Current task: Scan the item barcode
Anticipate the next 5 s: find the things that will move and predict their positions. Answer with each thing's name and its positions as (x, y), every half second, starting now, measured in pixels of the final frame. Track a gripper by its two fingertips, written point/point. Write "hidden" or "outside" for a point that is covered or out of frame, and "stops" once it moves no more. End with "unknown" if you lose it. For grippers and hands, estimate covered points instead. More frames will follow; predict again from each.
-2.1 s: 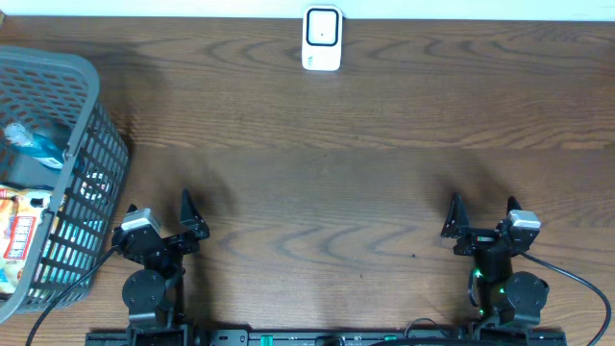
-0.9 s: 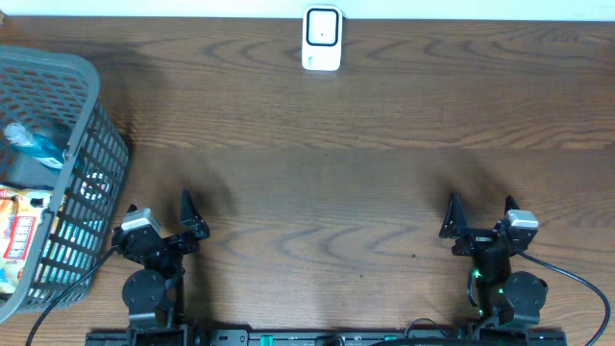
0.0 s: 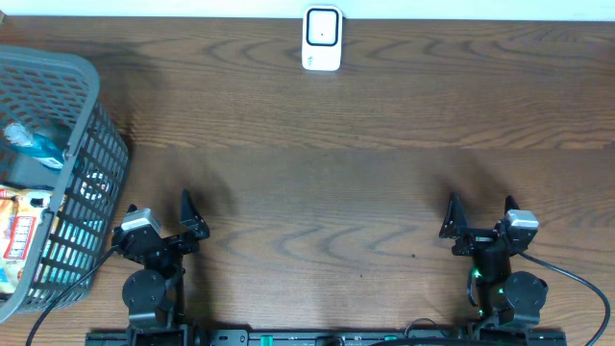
blue mouthwash bottle: (36, 147) (36, 147) (36, 147) (36, 147) (36, 147) hidden (36, 147) (36, 147) (36, 147) (37, 152) (26, 135)
robot's left gripper: (136, 207)/(183, 192) (133, 209)/(179, 192) (152, 202)/(199, 194) (140, 178)/(193, 173) (93, 107)/(154, 86) (15, 106)/(68, 63) outside outside/(18, 120) (13, 172)/(37, 130) (23, 156)/(31, 144) (0, 145)/(9, 131)

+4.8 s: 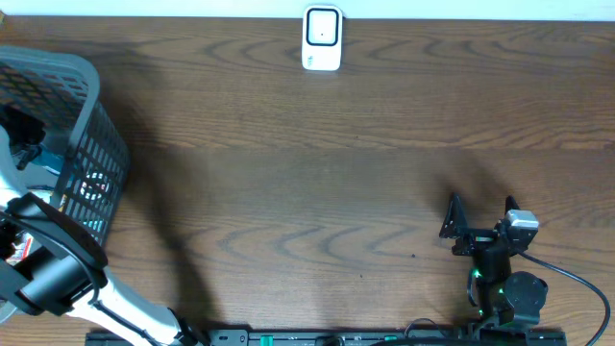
blue mouthwash bottle: (37, 152) (8, 110) (121, 123) (234, 136) (261, 149) (257, 142) stops
robot's left gripper: (22, 157)/(30, 144) outside (92, 66)/(102, 52) (206, 119)/(221, 108) (240, 137)/(249, 125) (243, 139)/(249, 126) (233, 150)/(252, 111) (131, 67)/(160, 7) outside (40, 191)/(53, 144) (62, 200)/(81, 161)

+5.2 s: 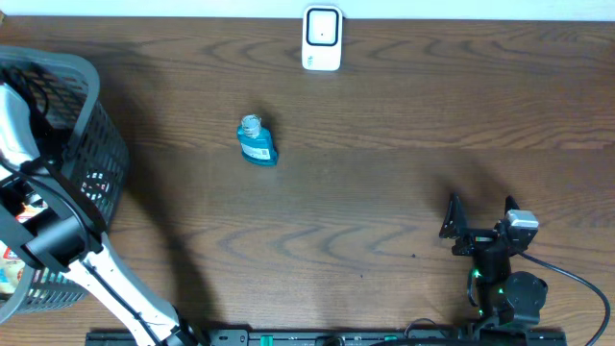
small dark green box with round white label: (94, 185) (94, 186) (94, 188) hidden hidden (133, 77) hidden hidden hidden hidden (321, 161)
robot's left gripper: (68, 203)/(86, 165) (84, 213)/(100, 175) (90, 206)/(100, 184) (43, 176)/(51, 147) outside/(0, 83) (219, 92)/(244, 72) (326, 142)/(355, 140) (325, 156)/(346, 170) (317, 142)/(333, 172) (333, 87)/(346, 125) (152, 14)/(226, 20)

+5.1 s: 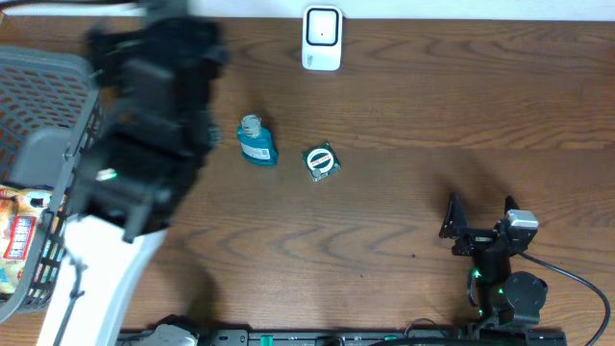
small orange packet: (4, 211) hidden hidden hidden hidden hidden hidden hidden (93, 63) (234, 108) hidden
robot's left gripper: (90, 34)/(167, 22) outside outside outside outside outside (5, 245)/(7, 239) outside (3, 97)/(5, 87) (263, 116)/(273, 113) (339, 167)/(349, 168)

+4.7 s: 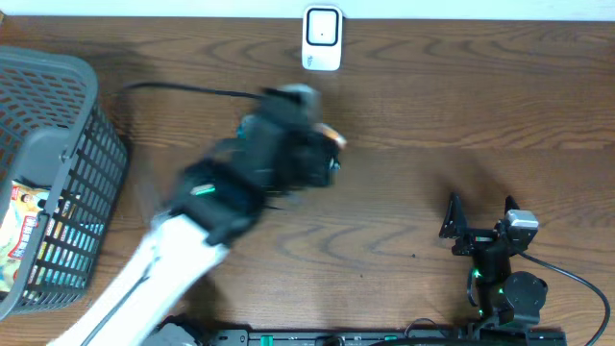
small orange packet: (329, 137) hidden hidden hidden (349, 202) stops
light teal wipes pack: (67, 253) (67, 253) (67, 253) (67, 253) (67, 253) (67, 253) (67, 253) hidden hidden (36, 201) (91, 156)
robot's left gripper: (320, 147)/(330, 147) (335, 180)/(344, 182) (340, 179)/(357, 179) (334, 136)/(384, 143) (61, 89)/(123, 50) outside/(1, 166) (38, 235)/(63, 192) (71, 251)/(92, 214) (85, 242)/(86, 240) (4, 186)/(5, 183) (117, 155)/(119, 153)

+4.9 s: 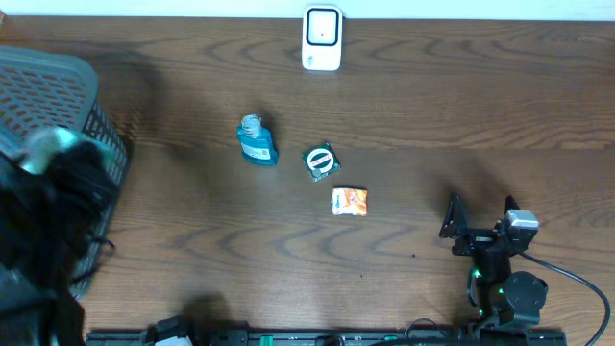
light teal wipes pack: (62, 154) (205, 163) hidden hidden (305, 196) stops
robot's left gripper: (88, 153)/(90, 150) (215, 169)/(218, 167) (298, 190)/(301, 190) (292, 196)/(332, 195) (304, 174)/(310, 173) (306, 183)/(308, 183) (314, 191)/(316, 191) (319, 200)/(320, 200) (319, 178)/(339, 180) (213, 83)/(278, 83) outside

